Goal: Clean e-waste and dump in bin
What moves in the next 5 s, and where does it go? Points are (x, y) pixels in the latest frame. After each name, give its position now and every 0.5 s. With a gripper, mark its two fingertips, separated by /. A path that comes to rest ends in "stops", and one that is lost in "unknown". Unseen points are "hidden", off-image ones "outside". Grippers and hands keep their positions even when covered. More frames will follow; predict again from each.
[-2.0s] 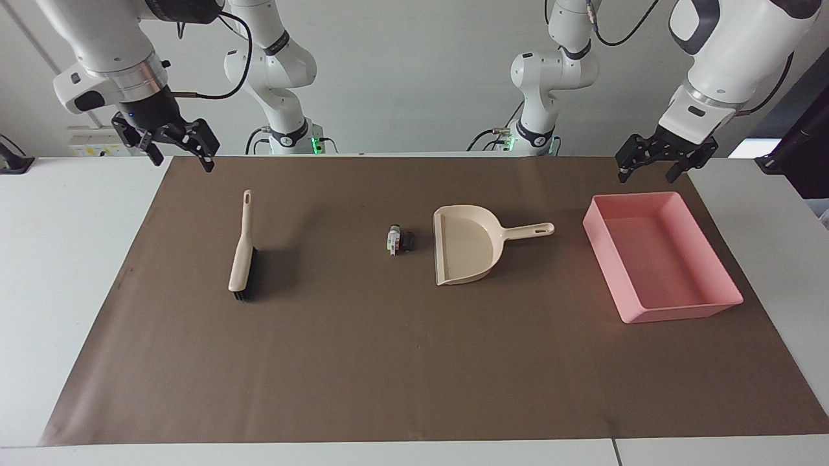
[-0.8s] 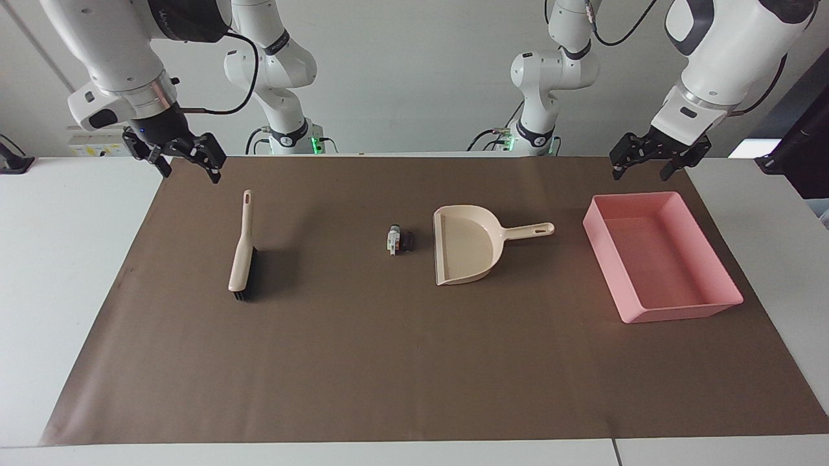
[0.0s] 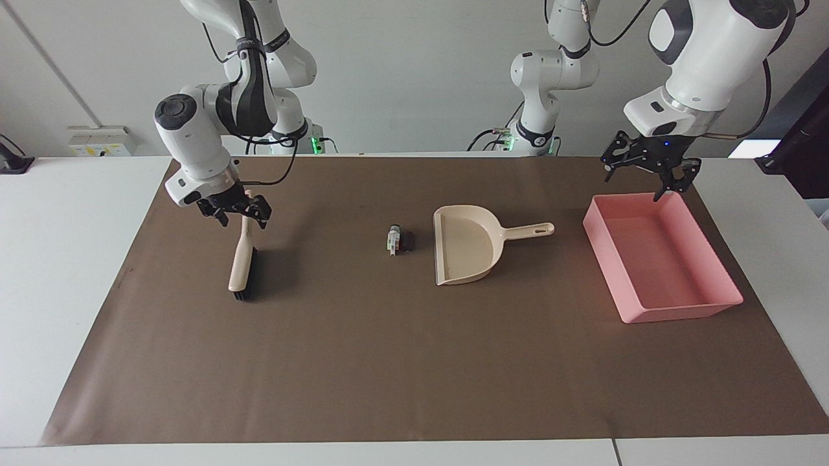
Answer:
beige hand brush: (244, 255) (244, 255) (244, 255) (241, 255) (256, 254) (310, 241) (344, 229) (362, 222) (383, 223) (435, 222) (458, 218)
grey and green electronic part: (394, 239) (394, 239) (394, 239) (394, 239) (394, 239) (394, 239) (394, 239) (394, 239) (399, 239) (447, 237) (475, 237)
black cylindrical electronic part: (407, 241) (407, 241) (407, 241) (407, 241) (407, 241) (407, 241) (407, 241) (407, 241) (412, 241) (459, 239) (488, 238)
robot's left gripper: (613, 178)/(658, 195) (572, 193)/(602, 220) (534, 212)/(551, 240) (516, 221)/(527, 247) (514, 221)/(523, 246) (516, 229)/(521, 243) (519, 232)/(522, 242) (534, 230)/(537, 240) (524, 230)/(527, 240) stops
robot's right gripper: (226, 224)/(262, 227) (228, 224)/(261, 225) (231, 223)/(262, 223) (244, 225)/(253, 225) (259, 222)/(269, 223) (311, 209)/(320, 209) (346, 200)/(355, 201) (362, 191)/(371, 192) (378, 192)/(387, 193) (434, 196)/(443, 196) (461, 189)/(470, 188)

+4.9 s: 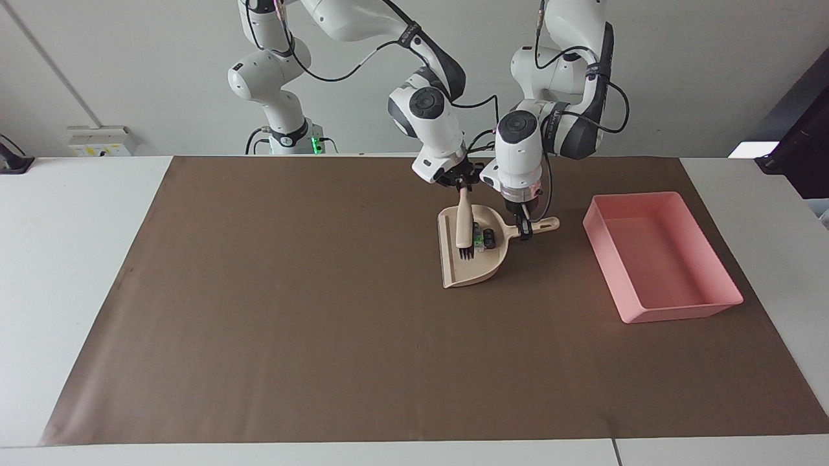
beige hand brush: (465, 219) (403, 211) (330, 217) (265, 236) (241, 245) (237, 246) (226, 247) (229, 247) stops
beige dustpan: (478, 243) (476, 246) (481, 248) (497, 246) (524, 234) (571, 215) (623, 208) (675, 197) (700, 203) (724, 213) (734, 217)
grey and green electronic part: (475, 237) (473, 239) (478, 242) (495, 239) (521, 226) (566, 209) (617, 202) (667, 193) (685, 198) (670, 217) (619, 241)
black cylindrical electronic part: (488, 238) (486, 241) (491, 243) (508, 240) (536, 228) (586, 210) (639, 203) (691, 194) (706, 199) (690, 215) (647, 233)
robot's left gripper: (522, 229)/(525, 239) (520, 233)/(523, 243) (526, 236)/(529, 247) (542, 232)/(545, 242) (569, 218)/(573, 230) (625, 199)/(630, 211) (678, 190)/(685, 202) (736, 175)/(745, 186) (761, 176)/(769, 187) (791, 182)/(798, 194) (801, 188)/(805, 201)
robot's right gripper: (461, 190)/(470, 189) (420, 171)/(430, 170) (328, 182)/(338, 182) (261, 202)/(271, 202) (245, 213)/(255, 212) (240, 214)/(249, 214) (230, 215)/(239, 215) (232, 216)/(242, 216) (230, 216)/(244, 216) (205, 219)/(242, 219) (179, 203)/(223, 206)

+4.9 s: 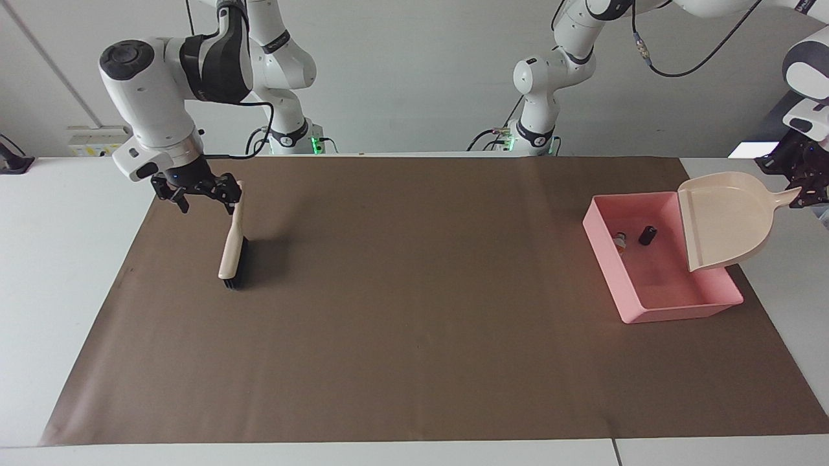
beige dustpan: (729, 217) (747, 216) (758, 224) (739, 229) (672, 232) (566, 243) (509, 254) (485, 256) (473, 250) stops
robot's left gripper: (797, 189)/(801, 202) (815, 182)/(821, 195) (818, 174)/outside (799, 183)/(811, 196) (740, 196)/(748, 208) (616, 225)/(618, 237) (549, 234)/(552, 245) (526, 236)/(529, 247) (516, 237)/(518, 248) (515, 233)/(523, 250) (526, 237)/(547, 254)
robot's right gripper: (186, 210)/(229, 212) (155, 168)/(202, 173) (146, 158)/(193, 164) (148, 157)/(196, 163) (155, 154)/(202, 160) (166, 155)/(215, 159) stops

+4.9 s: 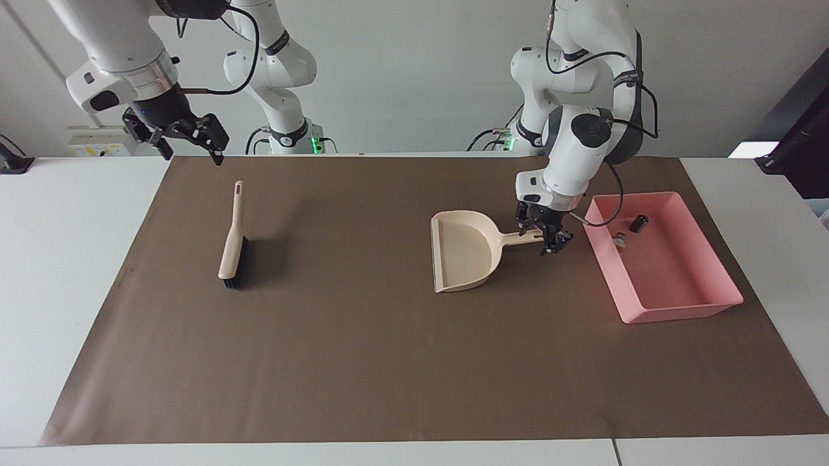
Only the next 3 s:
robot's left gripper: (524, 236)/(544, 253) (561, 225)/(591, 239) (616, 205)/(656, 214) (640, 178)/(682, 179) (647, 171)/(689, 171) stops

